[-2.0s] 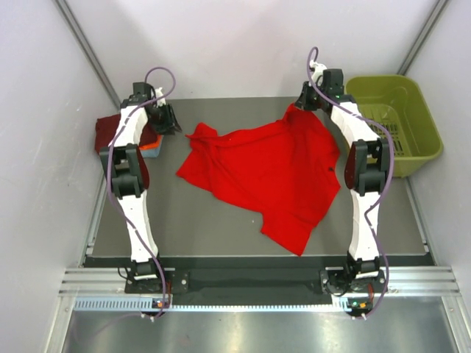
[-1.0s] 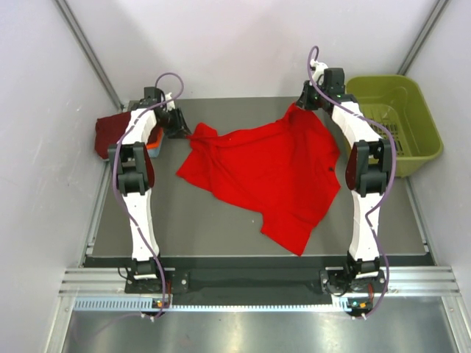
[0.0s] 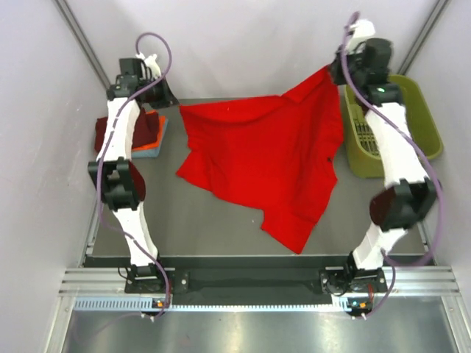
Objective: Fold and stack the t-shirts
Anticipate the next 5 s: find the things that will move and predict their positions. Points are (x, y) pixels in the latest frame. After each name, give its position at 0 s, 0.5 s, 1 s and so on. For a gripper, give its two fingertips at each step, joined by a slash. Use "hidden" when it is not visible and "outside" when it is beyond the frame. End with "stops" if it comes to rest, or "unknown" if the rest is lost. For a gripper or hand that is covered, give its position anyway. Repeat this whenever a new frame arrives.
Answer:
red t-shirt: (270, 152) (290, 138) (293, 164) (304, 202) (269, 202) (259, 189) (258, 179) (258, 173) (258, 172) (258, 173) (259, 183)
robot's left gripper: (180, 104)/(180, 104) (163, 85)/(163, 85) (143, 102)/(143, 102) (137, 102)/(137, 102) (173, 143)/(173, 143) (185, 133)/(185, 133) (181, 112)/(181, 112) (179, 115)/(179, 115) (178, 115)/(178, 115) (176, 115)/(176, 115) (173, 132)/(173, 132)
robot's right gripper: (331, 68)/(331, 68) (383, 67)/(383, 67) (435, 103)/(435, 103) (445, 101)/(445, 101) (334, 107)/(334, 107) (308, 110)/(308, 110) (309, 98)/(309, 98) (306, 96)/(306, 96) (310, 96)/(310, 96) (318, 99)/(318, 99) (324, 129)/(324, 129)

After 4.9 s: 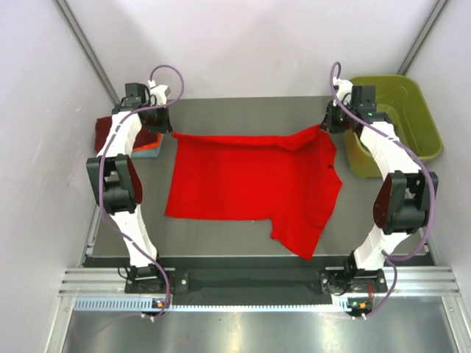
robot's left gripper: (173, 132)/(173, 132) (173, 134)/(173, 134) (176, 154)/(176, 154) (177, 157)/(177, 157) (175, 159)/(176, 158) (176, 152)/(177, 152) (191, 164)/(191, 164) (192, 169)/(192, 169) stops
robot's right gripper: (321, 128)/(321, 128) (332, 134)/(332, 134) (329, 153)/(329, 153) (326, 170)/(326, 170) (326, 171)/(326, 171) (325, 172)/(325, 172) (322, 156)/(322, 156) (312, 154)/(312, 154) (314, 148)/(314, 148) (313, 140)/(313, 140) (311, 138)/(323, 137)

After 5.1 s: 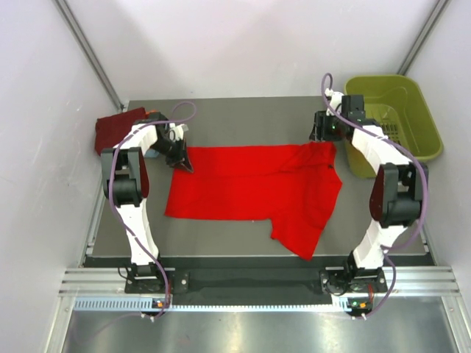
robot's right gripper: (310, 138)/(321, 138) (288, 173)/(295, 173) (287, 168)/(295, 169) (289, 170)/(296, 170) (291, 170)/(293, 170) (293, 170)/(293, 170) (289, 177)/(289, 177) (283, 182)/(290, 181) (314, 158)/(326, 157) (314, 158)/(323, 159) (312, 153)/(318, 154)

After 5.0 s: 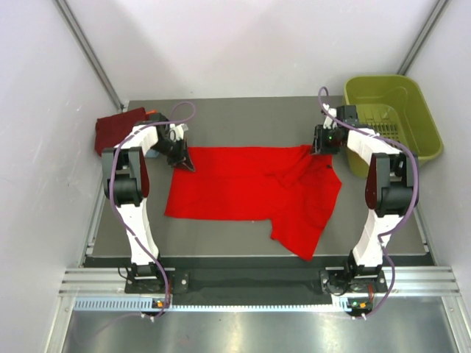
robot's left gripper: (195, 170)/(195, 170) (195, 171)/(195, 171) (195, 172)/(195, 172) (197, 173)/(197, 173) (198, 173)/(198, 173) (202, 174)/(202, 174) (204, 173)/(204, 173) stops
robot's right gripper: (312, 153)/(318, 154) (309, 156)/(313, 157) (310, 154)/(310, 154) (315, 177)/(315, 177) (314, 182)/(320, 183) (301, 166)/(307, 165) (286, 183)/(289, 181) (284, 182)/(287, 180) (281, 183)/(285, 181) (281, 186)/(285, 184) (284, 190)/(287, 188)

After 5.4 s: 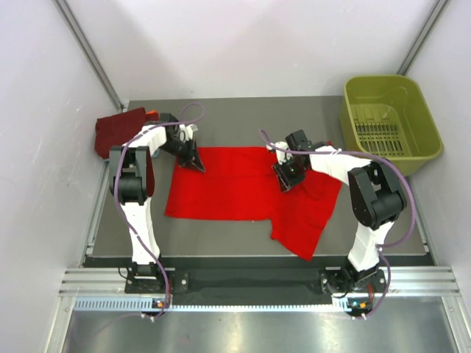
red t-shirt: (259, 190) (259, 190) (259, 190) (259, 190) (259, 190) (259, 190) (259, 190) (263, 181) (265, 175) stops
robot's left gripper: (205, 171)/(205, 171) (205, 172)/(205, 172) (205, 172)/(205, 172) (205, 171)/(205, 171) (205, 171)/(205, 171) (204, 167)/(204, 167) (205, 165)/(205, 165) (203, 156)/(203, 156) (199, 144)/(199, 144) (163, 150)/(172, 147) (175, 154)/(182, 151)
robot's right gripper: (282, 190)/(287, 187) (282, 186)/(286, 183) (285, 183)/(286, 183) (282, 184)/(282, 184) (274, 187)/(277, 185) (292, 148)/(303, 146) (306, 157)/(318, 157) (310, 133)/(322, 134) (308, 126)/(322, 127) (307, 127)/(321, 128) (304, 128)/(318, 129)

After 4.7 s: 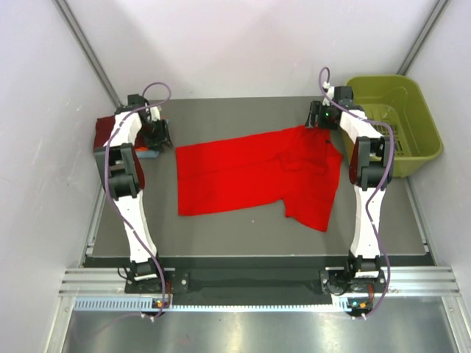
red t-shirt: (266, 174) (264, 173) (263, 171) (258, 165) (257, 164) (256, 164) (256, 163) (256, 163) (257, 161) (257, 158) (258, 156)
robot's left gripper: (166, 151)/(174, 148) (180, 155)/(181, 155) (181, 144)/(181, 144) (180, 133)/(180, 133) (180, 131)/(180, 131) (181, 131)/(181, 131) (181, 131)/(181, 131) (181, 131)/(181, 131) (181, 131)/(181, 131) (182, 128)/(182, 128) (173, 122)/(181, 121)
robot's right gripper: (305, 127)/(319, 128) (305, 129)/(318, 130) (313, 131)/(315, 131) (316, 125)/(318, 125) (312, 124)/(323, 124) (315, 119)/(323, 119) (316, 133)/(323, 132) (319, 139)/(320, 139) (320, 133)/(320, 133) (320, 127)/(320, 127) (320, 115)/(331, 114)

